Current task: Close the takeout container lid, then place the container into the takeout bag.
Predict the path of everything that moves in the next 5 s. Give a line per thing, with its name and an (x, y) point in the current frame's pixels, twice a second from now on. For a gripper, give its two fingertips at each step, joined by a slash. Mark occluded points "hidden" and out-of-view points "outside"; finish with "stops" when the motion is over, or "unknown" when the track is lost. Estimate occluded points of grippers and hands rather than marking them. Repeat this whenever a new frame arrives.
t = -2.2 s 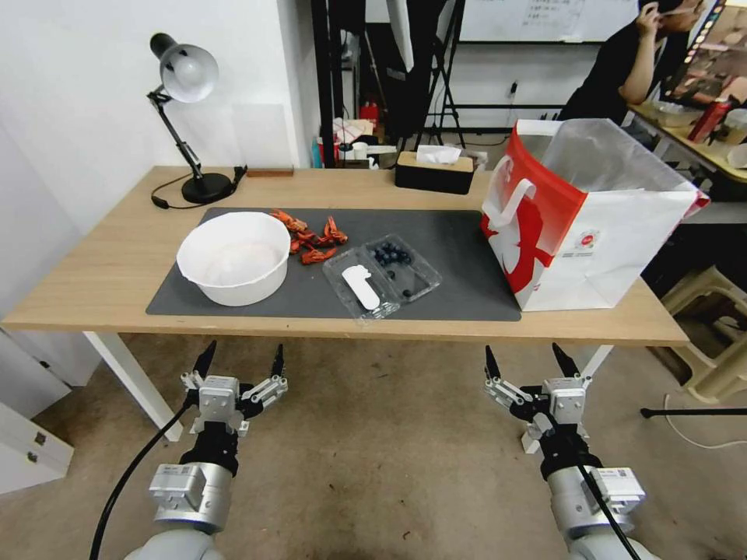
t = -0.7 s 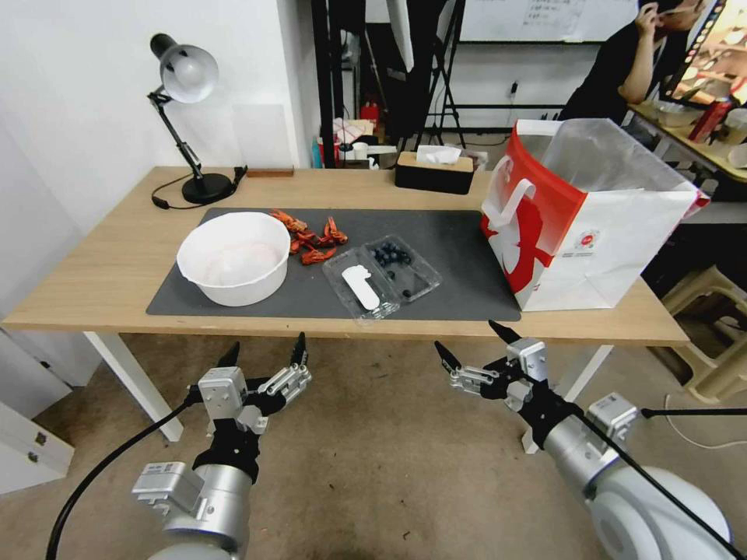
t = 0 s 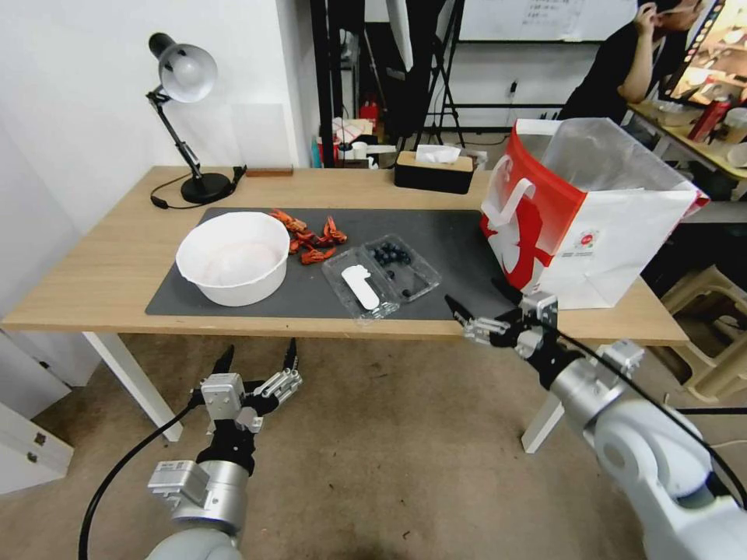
robot's left gripper: (236, 347)/(294, 341) (237, 351)/(295, 345) (238, 355)/(295, 349) (237, 359)/(294, 353) (241, 366)/(298, 361) (241, 368)/(297, 362) (243, 369)/(298, 363) stops
robot's right gripper: (493, 280)/(448, 297) (475, 248)/(439, 271) (455, 241)/(425, 268) (459, 236)/(428, 260) (451, 231)/(421, 257) (458, 240)/(431, 267) (459, 242)/(432, 270) (459, 245)/(432, 273) (458, 251)/(431, 279) (461, 258)/(434, 287) (458, 261)/(431, 291)

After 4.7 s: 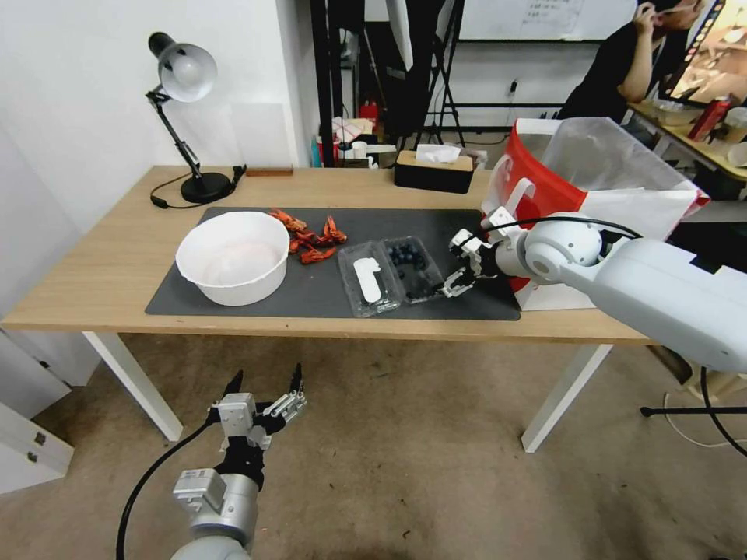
robot's left gripper: (245, 372)/(300, 366) (245, 372)/(300, 366) (246, 372)/(300, 366) (247, 373)/(301, 366) (245, 371)/(300, 364) (247, 371)/(301, 365) (253, 371)/(307, 365) (263, 366)/(314, 355) (315, 339)/(342, 311) (337, 326)/(364, 302) (371, 330)/(396, 301)
robot's right gripper: (459, 260)/(433, 289) (456, 262)/(429, 292) (452, 267)/(426, 298) (451, 245)/(420, 273) (466, 242)/(425, 262) (507, 267)/(457, 280) (530, 322)/(478, 325) (530, 337)/(478, 341) (528, 341)/(478, 348) (524, 358)/(473, 368) (522, 368)/(469, 376)

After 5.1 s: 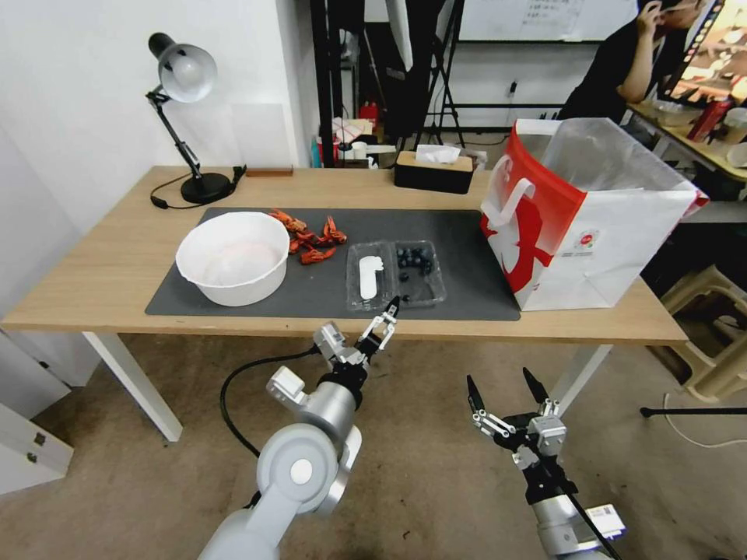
clear plastic blueberry container: (396, 274) (396, 274) (396, 274) (396, 274) (396, 274) (394, 273) (405, 268) (411, 265) (415, 263) stops
robot's left gripper: (375, 329)/(400, 300) (391, 315)/(415, 285) (396, 309)/(420, 278) (393, 311)/(417, 279) (384, 312)/(406, 280) (380, 302)/(400, 269) (384, 285)/(404, 253) (402, 275)/(427, 247) (422, 272)/(450, 244) (429, 270)/(446, 250) (436, 277)/(440, 274)
robot's right gripper: (522, 369)/(469, 377) (527, 374)/(473, 381) (528, 377)/(475, 385) (532, 376)/(479, 384) (528, 380)/(475, 388) (527, 384)/(474, 392) (527, 381)/(474, 390) (532, 379)/(477, 388) (539, 377)/(483, 385) (537, 375)/(481, 383) (540, 342)/(489, 345)

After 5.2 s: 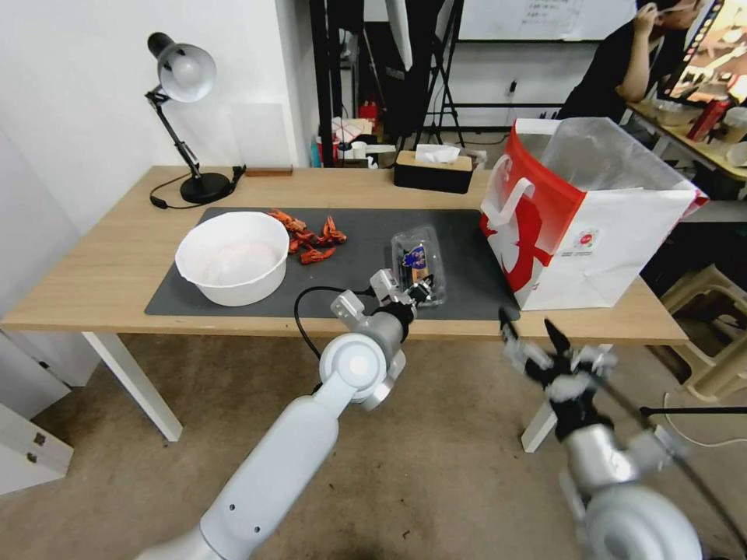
clear plastic blueberry container: (418, 266) (418, 267) (418, 268) (417, 268) (417, 268) (416, 267) (414, 265) (415, 261) (424, 255) (419, 248) (502, 163)
robot's left gripper: (434, 278)/(434, 278) (428, 282)/(428, 282) (429, 284)/(429, 284) (429, 286)/(429, 286) (427, 286)/(427, 286) (428, 285)/(428, 285) (414, 279)/(414, 279) (356, 294)/(356, 294) (299, 326)/(326, 329) (255, 347)/(304, 348) (249, 357)/(299, 355)
robot's right gripper: (544, 318)/(502, 309) (496, 274)/(476, 243) (475, 276)/(448, 249) (460, 283)/(432, 257) (444, 285)/(416, 260) (434, 282)/(421, 271) (428, 271)/(428, 271) (430, 268)/(430, 268) (436, 262)/(436, 262) (433, 254)/(433, 254) (450, 172)/(450, 172)

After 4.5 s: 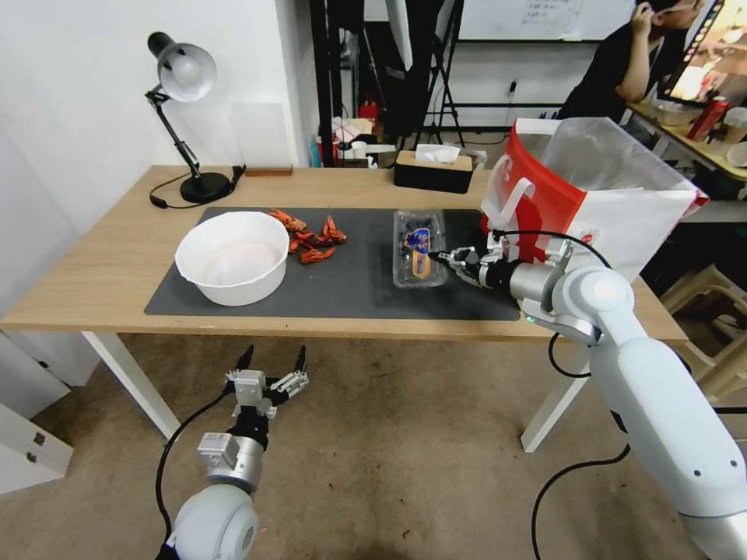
clear plastic blueberry container: (419, 248) (502, 163) (586, 78) (604, 106) hidden hidden hidden hidden hidden hidden hidden
robot's left gripper: (255, 347)/(304, 348) (249, 357)/(299, 355) (257, 367)/(306, 363) (262, 373)/(311, 368) (259, 376)/(309, 371) (259, 375)/(309, 369) (261, 370)/(310, 364) (264, 364)/(314, 361) stops
robot's right gripper: (433, 254)/(433, 254) (450, 172)/(450, 172) (584, 88)/(584, 88) (621, 128)/(621, 128) (596, 163)/(590, 148) (600, 148)/(584, 115) (559, 129)/(522, 125) (533, 212)/(488, 225) (549, 316)/(503, 316) (554, 344)/(507, 340) (554, 345)/(508, 340)

